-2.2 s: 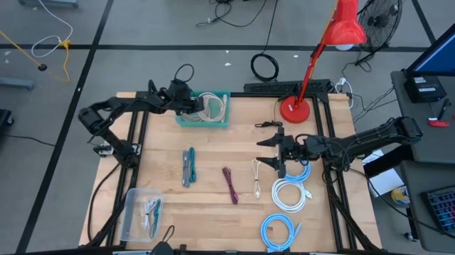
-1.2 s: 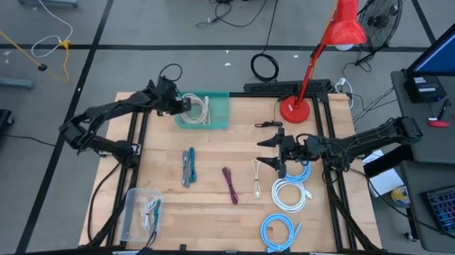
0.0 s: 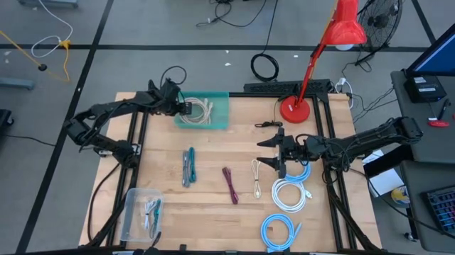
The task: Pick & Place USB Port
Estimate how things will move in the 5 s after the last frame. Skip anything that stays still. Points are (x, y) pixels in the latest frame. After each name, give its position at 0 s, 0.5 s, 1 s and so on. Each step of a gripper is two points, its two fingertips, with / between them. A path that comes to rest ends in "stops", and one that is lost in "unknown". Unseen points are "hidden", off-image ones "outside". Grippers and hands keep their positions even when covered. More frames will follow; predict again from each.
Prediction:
robot's left gripper: (179, 111)/(186, 111) (173, 104)/(180, 105) (204, 113)/(208, 116) (209, 178)/(208, 184) (198, 188)/(199, 196) (199, 182)/(202, 189) (203, 182)/(205, 189) (203, 183)/(205, 190) (203, 183)/(205, 190) (203, 183)/(206, 189) (201, 185)/(203, 192)
robot's right gripper: (257, 157)/(257, 145) (257, 158)/(257, 145) (257, 158)/(257, 145) (258, 166)/(258, 154) (277, 201)/(272, 189) (290, 192)/(291, 180) (291, 180)/(293, 169) (292, 184)/(294, 172) (292, 181)/(295, 171) (283, 177)/(286, 166) (263, 175)/(264, 165)

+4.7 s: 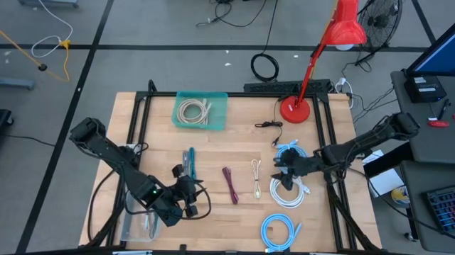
bundled white USB cable: (256, 178) (256, 178) (256, 178) (256, 178) (256, 178) (255, 178) (248, 174) (232, 163) (218, 157) (216, 164) (218, 171)
robot's left gripper: (204, 182)/(206, 189) (201, 185)/(203, 191) (198, 186)/(199, 193) (196, 190)/(197, 197) (194, 192)/(195, 200) (195, 191)/(195, 198) (194, 189)/(195, 197) (184, 161)/(188, 166) (167, 108)/(174, 109) (212, 130)/(214, 136) (202, 160)/(199, 168)
robot's right gripper: (271, 176)/(274, 167) (257, 171)/(260, 163) (250, 176)/(257, 168) (253, 185)/(263, 178) (255, 186)/(265, 179) (257, 186)/(263, 182) (251, 181)/(251, 180) (231, 161)/(231, 161) (223, 154)/(223, 154) (221, 162)/(221, 162) (224, 173)/(224, 173)

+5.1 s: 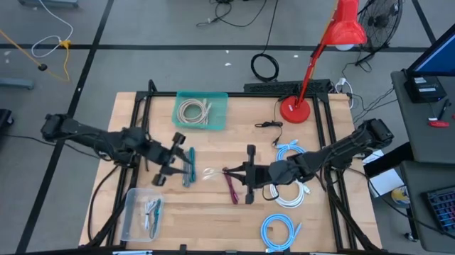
bundled white USB cable: (219, 173) (217, 168) (216, 166) (215, 164) (202, 153) (181, 171) (167, 193) (158, 203) (149, 213) stops
robot's left gripper: (194, 166)/(190, 174) (206, 156)/(202, 172) (222, 156)/(220, 173) (221, 162)/(220, 167) (212, 156)/(212, 157) (183, 173)/(183, 173) (162, 213)/(162, 213) (140, 208)/(140, 208) (140, 214)/(140, 214) (135, 217)/(135, 217) (135, 216)/(136, 216)
robot's right gripper: (224, 171)/(224, 171) (222, 170)/(222, 170) (221, 167)/(221, 167) (220, 165)/(220, 165) (220, 165)/(221, 155) (236, 132)/(244, 120) (237, 130)/(244, 118) (236, 127)/(244, 115) (235, 130)/(241, 118) (235, 133)/(241, 121) (235, 133)/(240, 121)

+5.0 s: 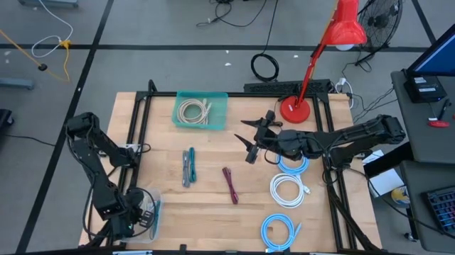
robot's left gripper: (135, 216)/(136, 216) (134, 216)/(136, 216) (134, 216)/(137, 217) (136, 216)/(138, 217) (140, 219)/(141, 220) (141, 219)/(142, 220) (140, 219)/(143, 220) (149, 218)/(151, 219) (154, 219)/(155, 220) (176, 200)/(176, 200) (186, 181)/(186, 181)

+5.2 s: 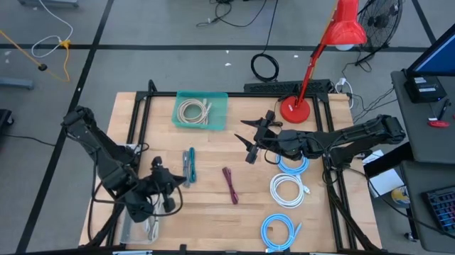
robot's left gripper: (187, 178)/(188, 179) (192, 177)/(192, 178) (193, 179)/(193, 179) (194, 178)/(194, 179) (202, 168)/(203, 169) (182, 133)/(186, 140) (182, 135)/(185, 142) (182, 140)/(185, 147) (173, 165)/(174, 172) (170, 159)/(173, 165) (167, 123)/(171, 128)
robot's right gripper: (235, 133)/(240, 121) (235, 133)/(240, 121) (235, 133)/(240, 121) (235, 133)/(240, 121) (235, 133)/(240, 121) (234, 143)/(238, 131) (235, 166)/(237, 152) (237, 171)/(238, 157) stops

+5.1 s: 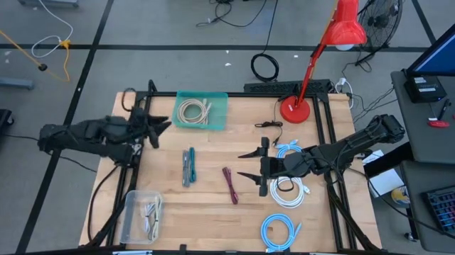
robot's left gripper: (171, 119)/(174, 124) (190, 158)/(189, 164) (183, 163)/(185, 168) (204, 152)/(205, 159) (197, 133)/(199, 140) (197, 135)/(199, 142) (197, 135)/(199, 142) (197, 135)/(199, 142) (197, 138)/(198, 145) stops
robot's right gripper: (237, 172)/(238, 158) (237, 172)/(238, 158) (237, 172)/(238, 158) (238, 165)/(240, 152) (238, 140)/(241, 131) (236, 149)/(238, 139) (234, 152)/(236, 142) (234, 166)/(234, 156) (226, 184)/(226, 173) (231, 188)/(234, 179) (257, 168)/(262, 159)

